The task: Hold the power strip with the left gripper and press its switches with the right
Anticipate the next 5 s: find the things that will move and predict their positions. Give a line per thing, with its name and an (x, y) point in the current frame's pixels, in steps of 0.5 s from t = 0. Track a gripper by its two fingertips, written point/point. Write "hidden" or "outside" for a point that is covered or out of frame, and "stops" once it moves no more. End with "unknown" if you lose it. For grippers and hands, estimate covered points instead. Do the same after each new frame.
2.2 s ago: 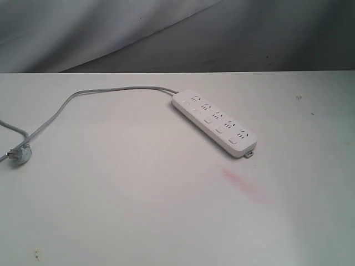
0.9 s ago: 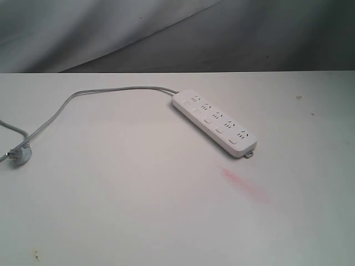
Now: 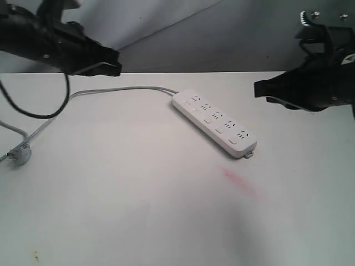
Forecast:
robot's left gripper: (147, 76)/(147, 76) (202, 84)/(202, 84) (213, 97)/(213, 97) (226, 102)/(226, 102) (222, 108)/(222, 108) (198, 111)/(198, 111) (213, 94)/(213, 94) (217, 107)/(217, 107) stops
robot's right gripper: (271, 95)/(271, 95) (247, 115)/(247, 115) (244, 121)/(244, 121) (244, 123)/(244, 123) (244, 123)/(244, 123) (244, 123)/(244, 123) (244, 121)/(244, 121) (237, 124)/(237, 124) (230, 137)/(230, 137) stops

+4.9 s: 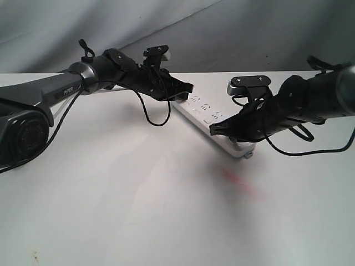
robot's right gripper: (231, 139)/(231, 139) (232, 139)/(232, 139) (232, 142)/(232, 142) (232, 142)/(232, 142) (230, 137)/(230, 137) (225, 122)/(225, 122) (224, 129)/(224, 129) (217, 129)/(217, 129) (217, 131)/(217, 131) (216, 127)/(216, 127) (211, 110)/(211, 110)

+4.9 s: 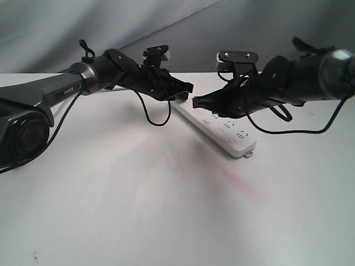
robot's left gripper: (217, 107)/(217, 107) (217, 106)/(217, 106) (217, 106)/(217, 106) (217, 106)/(217, 106) (217, 106)/(217, 106) (217, 106)/(217, 106) (217, 106)/(217, 106) (217, 106)/(217, 106) (217, 106)/(217, 106) (216, 76)/(216, 76) (147, 53)/(147, 53)
robot's right gripper: (213, 109)/(213, 109) (207, 120)/(207, 120) (208, 119)/(208, 119) (208, 120)/(208, 120) (206, 123)/(206, 123) (205, 127)/(205, 127) (206, 128)/(206, 128) (204, 127)/(204, 127) (207, 121)/(207, 121) (257, 88)/(257, 88) (317, 62)/(317, 62)

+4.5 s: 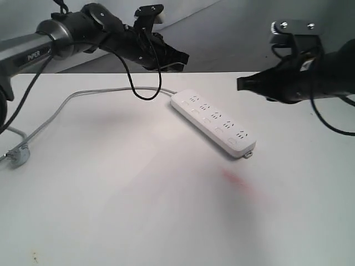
robot's left gripper: (216, 76)/(216, 76) (147, 53)/(147, 53) (10, 26)/(10, 26) outside outside outside outside outside outside outside outside
robot's right gripper: (257, 88)/(257, 88) (317, 62)/(317, 62) outside outside outside stops

